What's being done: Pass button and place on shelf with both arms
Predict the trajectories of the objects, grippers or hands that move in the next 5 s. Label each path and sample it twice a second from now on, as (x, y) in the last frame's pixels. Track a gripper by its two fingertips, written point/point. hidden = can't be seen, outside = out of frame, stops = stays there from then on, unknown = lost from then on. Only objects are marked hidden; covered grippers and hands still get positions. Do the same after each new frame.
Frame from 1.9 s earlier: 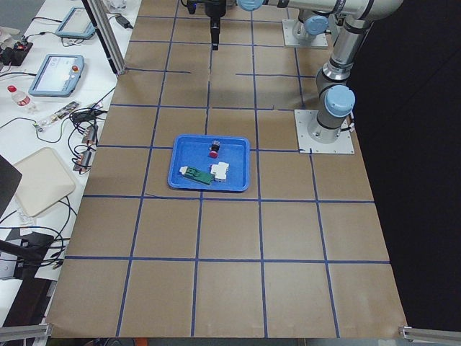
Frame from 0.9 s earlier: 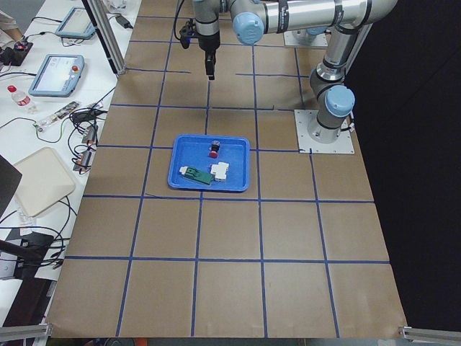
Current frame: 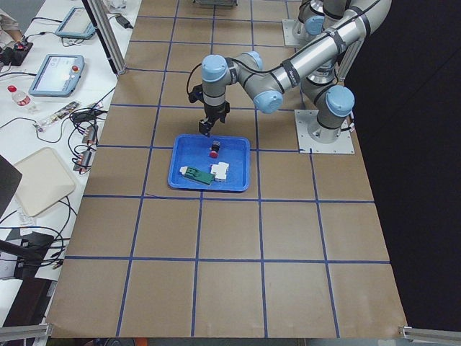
red and black push button: (215, 149) (215, 149) (215, 149) (215, 149) (215, 149) (210, 145) (204, 128) (195, 82) (201, 56) (210, 32) (215, 19)
robot's left gripper: (209, 134)/(221, 121) (203, 143)/(223, 139) (200, 149)/(220, 152) (203, 152)/(221, 154) (207, 154)/(223, 155) (208, 153)/(216, 154) (200, 131)/(207, 131) (192, 88)/(199, 87) (198, 53)/(205, 52) (211, 29)/(218, 29) (217, 19)/(224, 19)

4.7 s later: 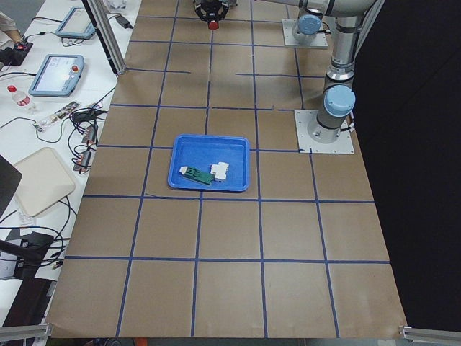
red and black push button: (213, 22) (217, 17) (220, 11) stops
robot's left gripper: (214, 24)/(221, 23) (218, 18)/(225, 18) (218, 18)/(225, 18) (217, 18)/(225, 18) (217, 18)/(225, 17) (217, 18)/(225, 17) (218, 17)/(225, 17) (218, 17)/(226, 16) (219, 16)/(226, 16) (219, 16)/(226, 16) (213, 14)/(232, 13)
robot's right gripper: outside outside outside (233, 1)/(214, 1) (234, 4)/(214, 5) (235, 7)/(216, 9) (234, 5)/(215, 7) (234, 6)/(215, 7) (230, 8)/(219, 9) stops

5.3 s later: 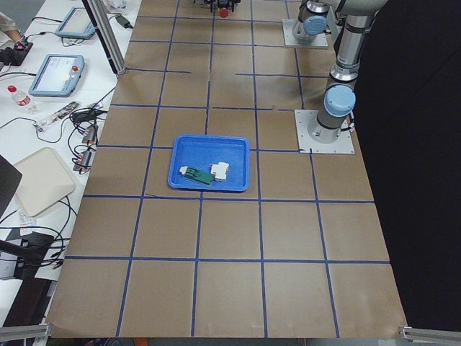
robot's left gripper: (213, 13)/(232, 12) (210, 20)/(230, 17) (201, 35)/(216, 24) (195, 41)/(201, 27) (193, 41)/(197, 27) stops
robot's right gripper: (229, 9)/(220, 10) (224, 7)/(216, 8) outside outside outside outside outside outside outside outside outside

